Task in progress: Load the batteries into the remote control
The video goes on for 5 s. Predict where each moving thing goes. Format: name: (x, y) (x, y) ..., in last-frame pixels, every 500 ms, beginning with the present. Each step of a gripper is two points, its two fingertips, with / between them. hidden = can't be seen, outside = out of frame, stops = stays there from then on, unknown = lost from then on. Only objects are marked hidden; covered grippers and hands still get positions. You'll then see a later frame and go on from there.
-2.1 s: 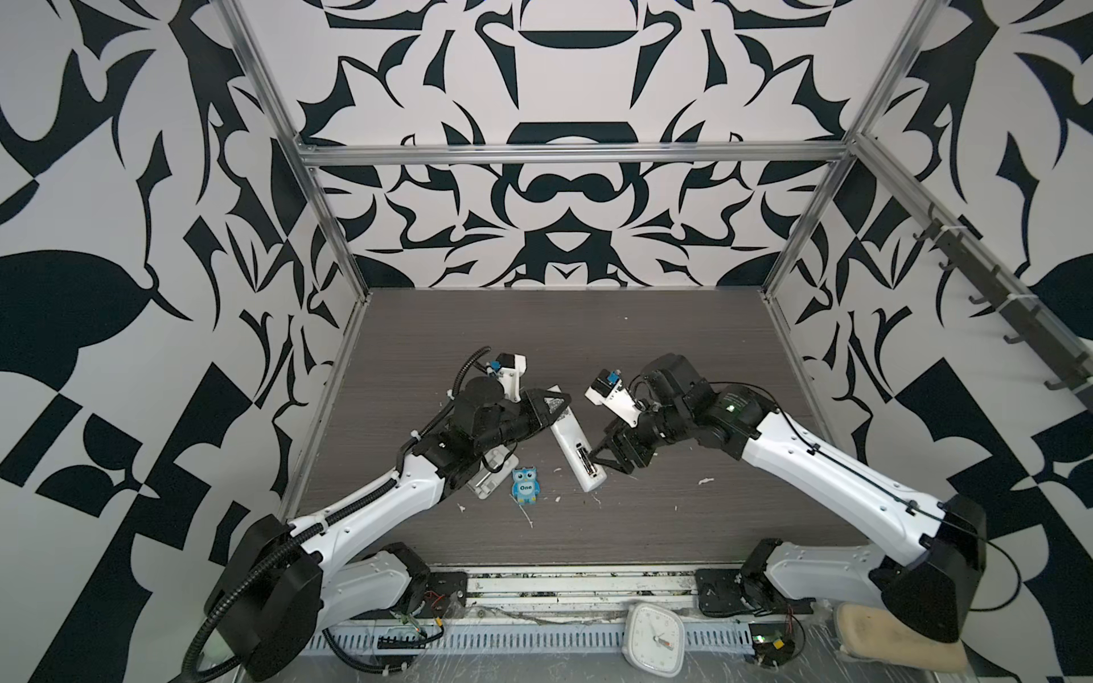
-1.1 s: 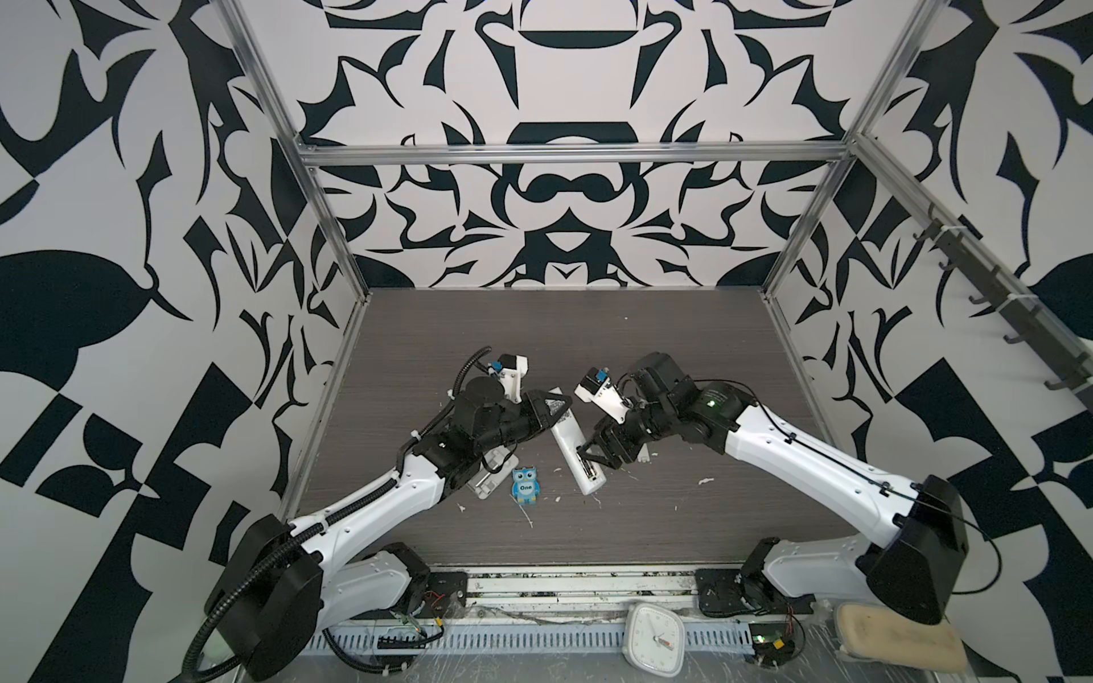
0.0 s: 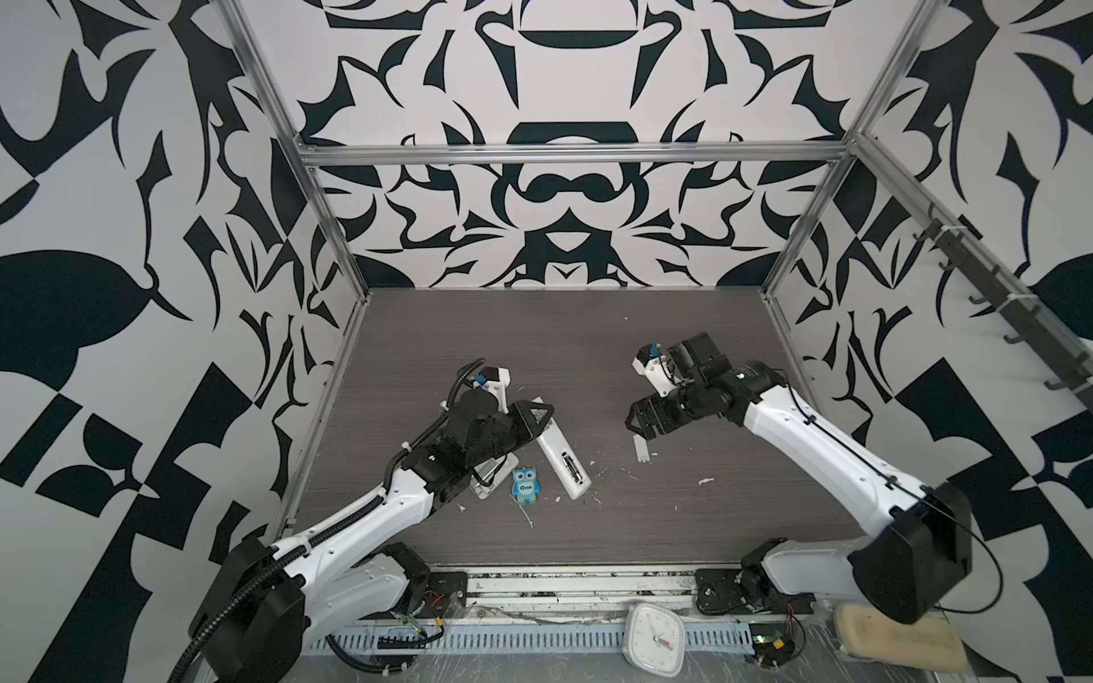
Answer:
white remote control: (560, 451) (560, 451) (559, 451) (558, 452) (557, 452) (557, 452) (557, 455) (555, 459) (552, 464) (549, 465) (544, 470)
small white battery cover: (640, 447) (640, 447) (640, 447) (640, 447) (640, 447) (637, 441) (610, 423) (605, 432) (605, 446) stops
black battery: (572, 468) (572, 468) (572, 468) (571, 469) (570, 470) (570, 470) (569, 472) (567, 476) (564, 479) (561, 482) (556, 489)
robot's left gripper: (548, 413)/(553, 409) (546, 413)/(552, 409) (547, 415)/(553, 411) (546, 413)/(551, 409) (545, 416)/(550, 412) (545, 416)/(551, 412) (545, 418)/(551, 414) (542, 425)/(547, 422) (540, 427)/(546, 423) stops
robot's right gripper: (626, 426)/(658, 411) (635, 453)/(661, 444) (636, 457)/(651, 452) (639, 462)/(648, 460) (641, 461)/(645, 460) (639, 456)/(643, 455) (608, 432)/(610, 432) (595, 439)/(597, 439) (604, 458)/(609, 458) (610, 451)/(625, 448) (604, 450)/(620, 445)

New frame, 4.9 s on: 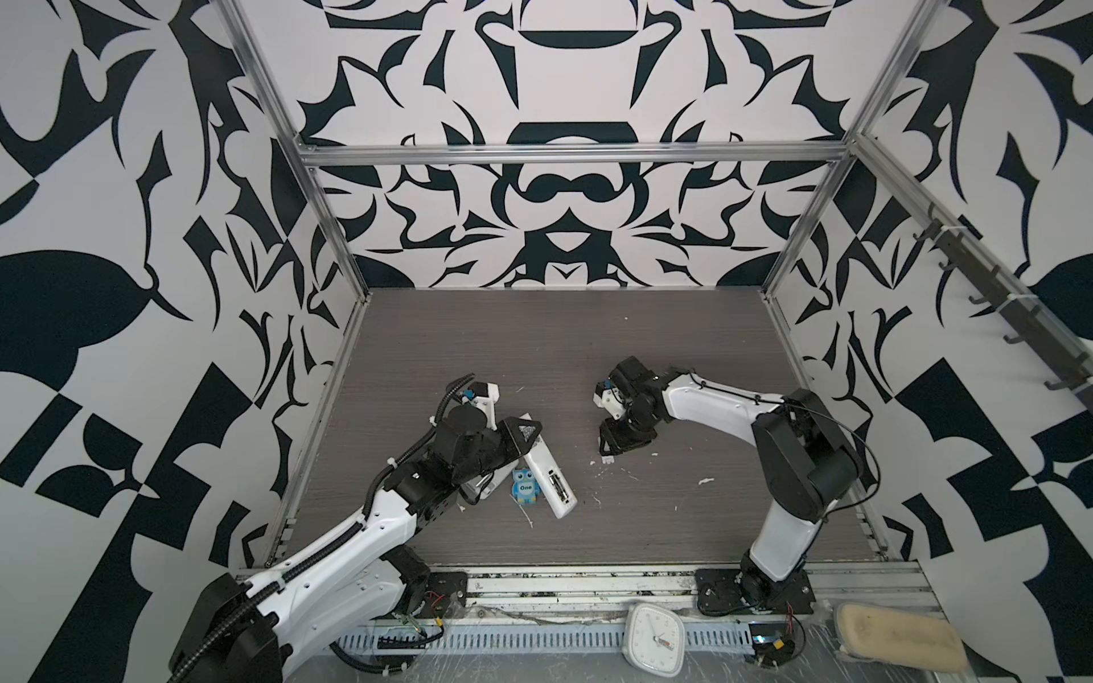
white remote control: (546, 466) (536, 485) (525, 503) stops
black battery: (558, 485) (546, 507) (534, 530) (531, 539) (531, 538) stops
robot's left gripper: (536, 429)/(541, 426) (533, 448)/(538, 446) (522, 466)/(528, 464) stops
robot's right gripper: (603, 452)/(619, 447) (597, 445)/(616, 439) (593, 446)/(609, 441) (590, 449)/(599, 446) (591, 449)/(600, 446) (586, 450)/(601, 445) (590, 450)/(603, 446) (595, 448)/(605, 444) (588, 449)/(597, 445) (585, 455)/(606, 447) (587, 461)/(606, 454)

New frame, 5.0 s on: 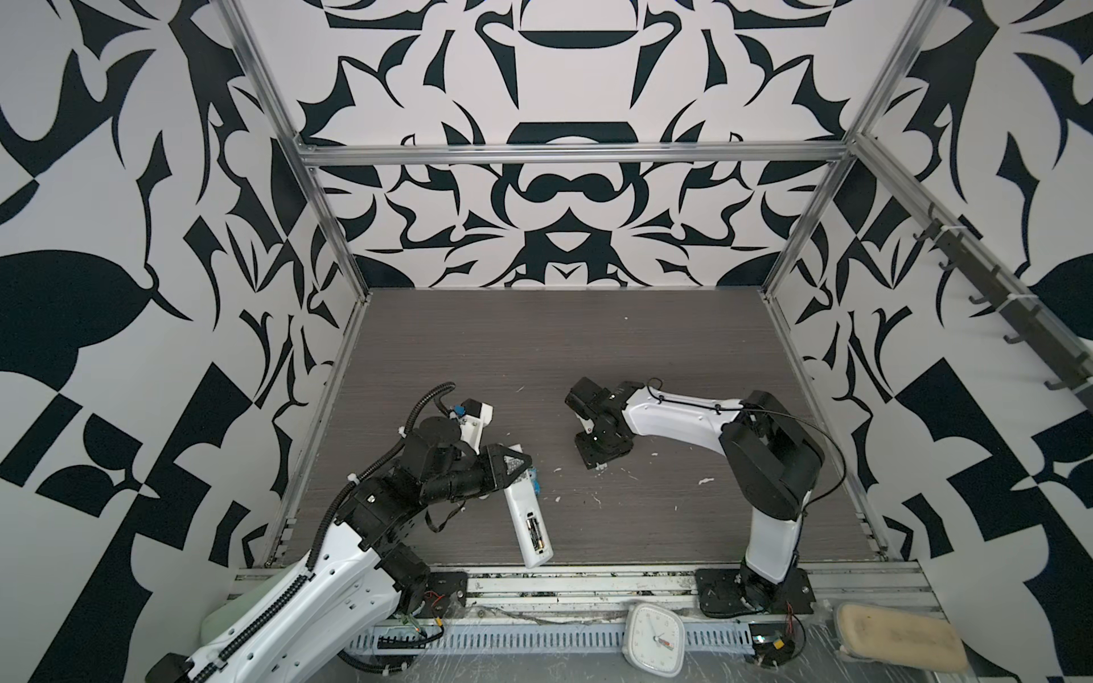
white remote control: (526, 505) (524, 507) (523, 507) (531, 499) (545, 490) (550, 485) (555, 480) stops
black battery: (535, 531) (532, 533) (531, 534) (541, 519) (553, 505) (556, 501) (559, 496) stops
robot's left gripper: (525, 464)/(531, 461) (521, 466)/(527, 464) (522, 467)/(528, 464) (529, 457)/(535, 454) (541, 451)/(547, 448) (554, 446)/(561, 443) (550, 447)/(565, 442) (534, 425)/(566, 419) (590, 441)/(610, 449) (594, 468)/(608, 479) (587, 474)/(596, 484)
robot's right gripper: (587, 461)/(606, 454) (591, 458)/(601, 454) (594, 457)/(603, 453) (593, 450)/(610, 443) (595, 435)/(621, 425) (613, 429)/(638, 421) (628, 415)/(652, 406) (628, 401)/(653, 391) (644, 427)/(669, 425) (653, 430)/(677, 432) (653, 428)/(677, 431)

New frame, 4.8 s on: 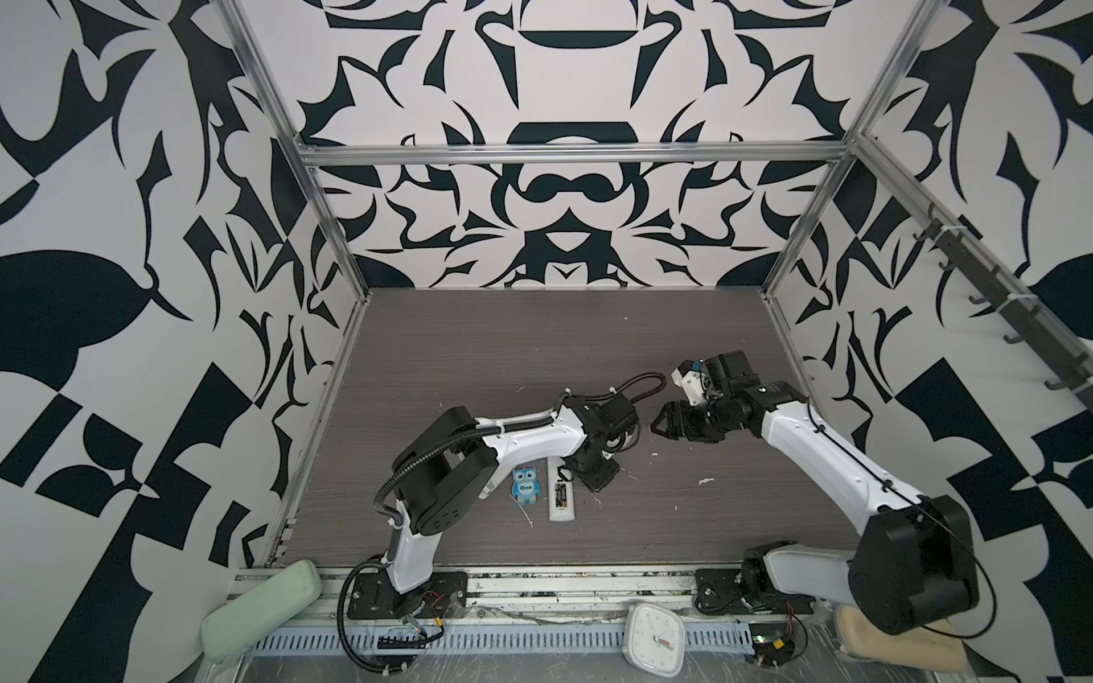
small white battery cover: hidden hidden hidden hidden hidden (577, 396) (592, 353) (605, 352) (608, 356) stops
robot's left gripper: (589, 474)/(599, 485) (588, 475)/(595, 482) (591, 476)/(594, 480) (590, 479)/(593, 482) (595, 478)/(596, 479) (583, 398)/(584, 398) (595, 344)/(596, 343) (606, 348)/(606, 347) (606, 352)/(606, 351) stops
robot's right gripper: (653, 428)/(677, 431) (653, 428)/(676, 431) (654, 428)/(677, 431) (654, 428)/(677, 431) (658, 422)/(680, 424) (665, 410)/(683, 398) (647, 392)/(660, 368) (616, 399)/(626, 361) (610, 383)/(622, 347) (602, 378)/(612, 347) (598, 378)/(607, 348)

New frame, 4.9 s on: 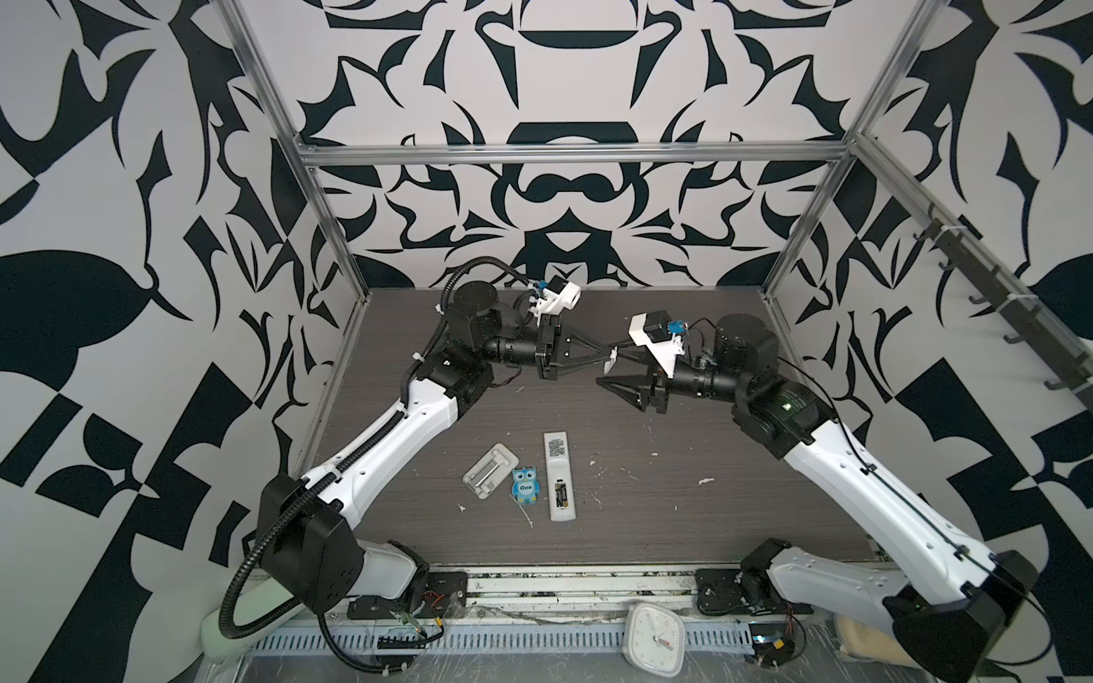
small white battery cover: (610, 360) (610, 360) (611, 359) (595, 364) (575, 372) (554, 379) hidden hidden (470, 347) stops
robot's left gripper: (610, 355)/(610, 355) (610, 356)/(610, 355) (610, 356)/(610, 355) (611, 356)/(611, 356) (609, 360)/(612, 347) (551, 369)/(564, 354) (539, 440)/(560, 431) (493, 386)/(513, 373) (453, 332)/(472, 323) (457, 347)/(482, 339) (463, 354)/(481, 351)
robot's right gripper: (598, 378)/(607, 348) (601, 372)/(610, 346) (602, 370)/(610, 346) (603, 366)/(610, 348) (607, 365)/(612, 353) (626, 362)/(632, 353) (649, 379)/(650, 379) (645, 386)/(658, 378) (626, 393)/(650, 379) (612, 382)/(636, 369) (613, 381)/(637, 368)

